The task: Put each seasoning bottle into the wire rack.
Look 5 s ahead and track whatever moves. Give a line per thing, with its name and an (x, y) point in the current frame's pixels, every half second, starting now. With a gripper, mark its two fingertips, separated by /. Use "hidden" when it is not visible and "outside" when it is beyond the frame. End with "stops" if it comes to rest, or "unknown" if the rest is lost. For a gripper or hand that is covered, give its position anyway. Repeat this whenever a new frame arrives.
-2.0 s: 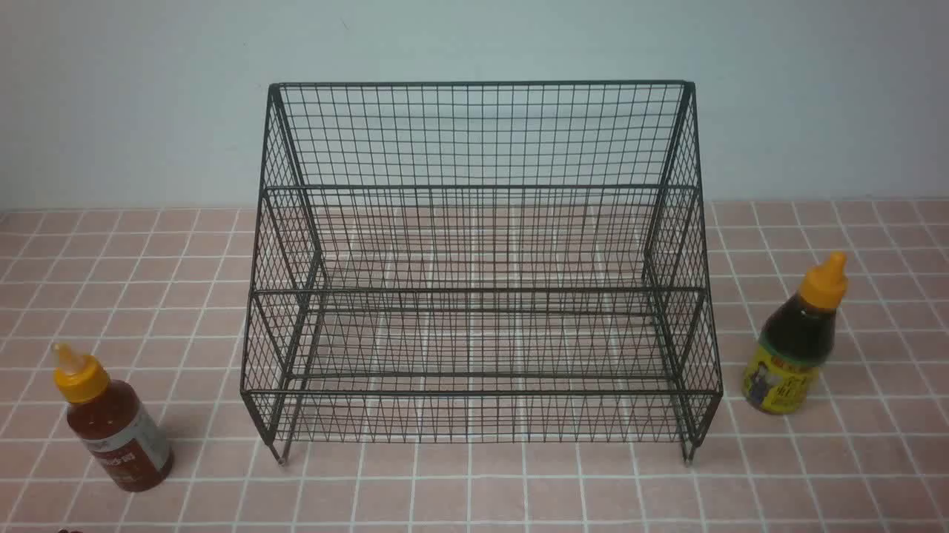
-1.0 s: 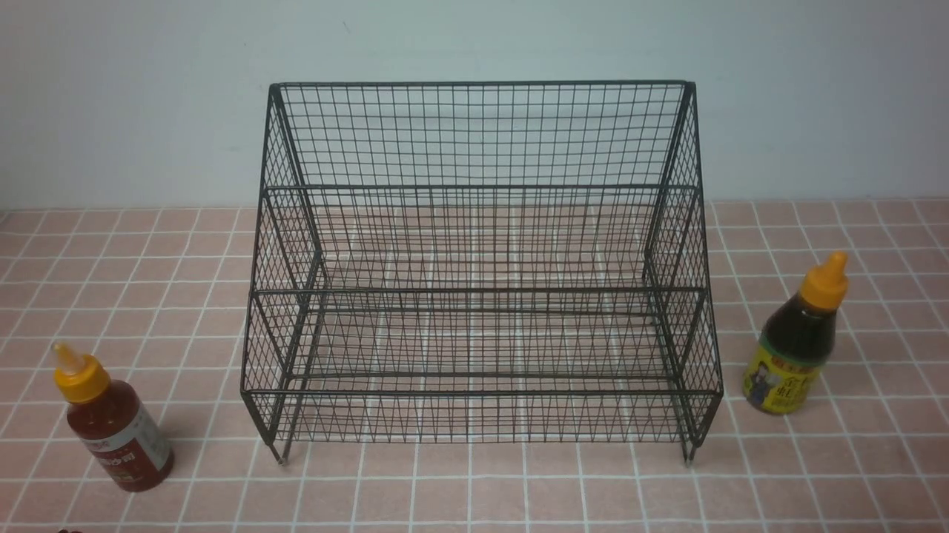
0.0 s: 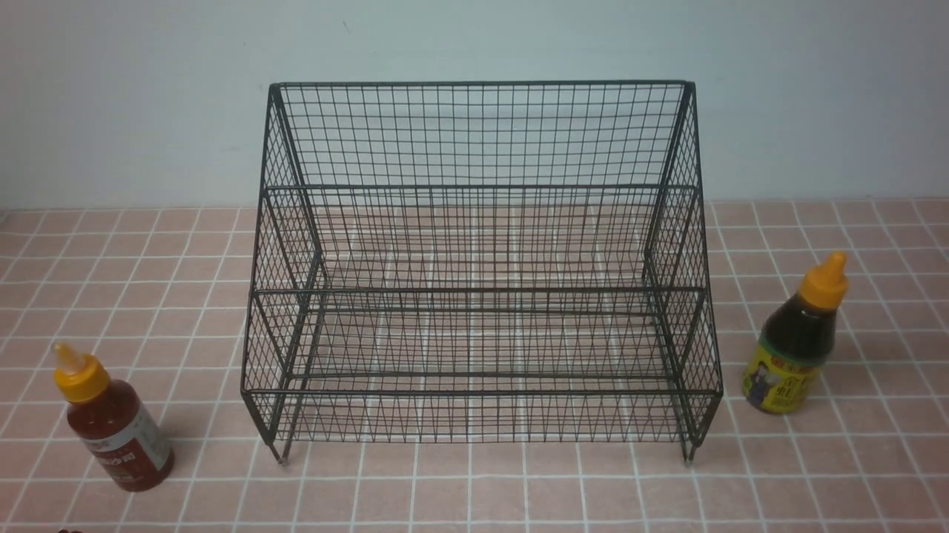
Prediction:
dark sauce bottle with yellow label: (793, 341) (793, 341) (803, 326) (819, 267) (708, 265) (635, 307) (630, 344) stops
robot's right gripper: outside (890, 215)/(920, 214) (794, 273)/(839, 270) (905, 143)/outside (728, 152)/(763, 132) (590, 226)/(620, 207) (591, 259)/(625, 240) (718, 211)/(770, 192) outside outside outside

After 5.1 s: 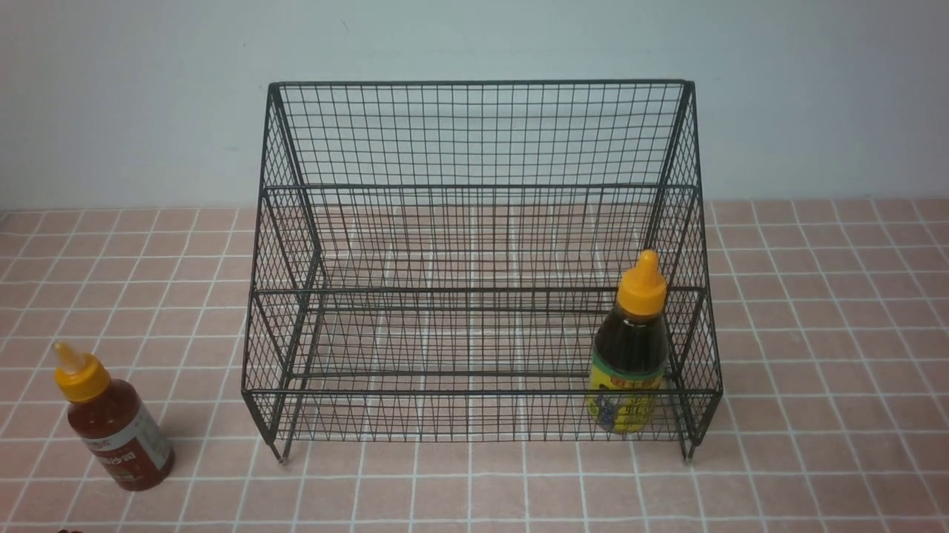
red sauce bottle with yellow cap: (114, 423) (114, 423) (114, 423) (114, 423) (114, 423) (114, 423) (114, 423) (122, 409) (160, 335) (178, 261) (291, 305)
robot's left gripper: outside outside outside (55, 487)/(55, 487) outside (62, 273)/(83, 271) (14, 303)/(82, 292) (57, 359)/(105, 351) (131, 262)/(171, 265) (129, 162)/(170, 161) (260, 213)/(295, 213)

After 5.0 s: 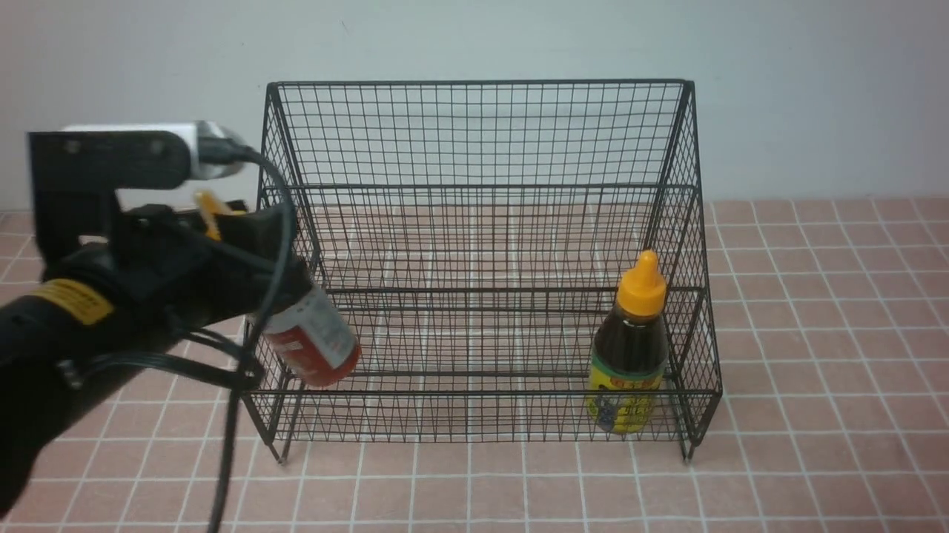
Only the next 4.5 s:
red sauce bottle with yellow cap: (291, 305) (323, 340) (333, 359) stops
robot's left gripper: (260, 213)/(295, 213) (309, 254)/(342, 260) (317, 270)/(369, 284) (228, 230)/(260, 241) (94, 283)/(95, 283) (6, 375)/(6, 375) outside stops

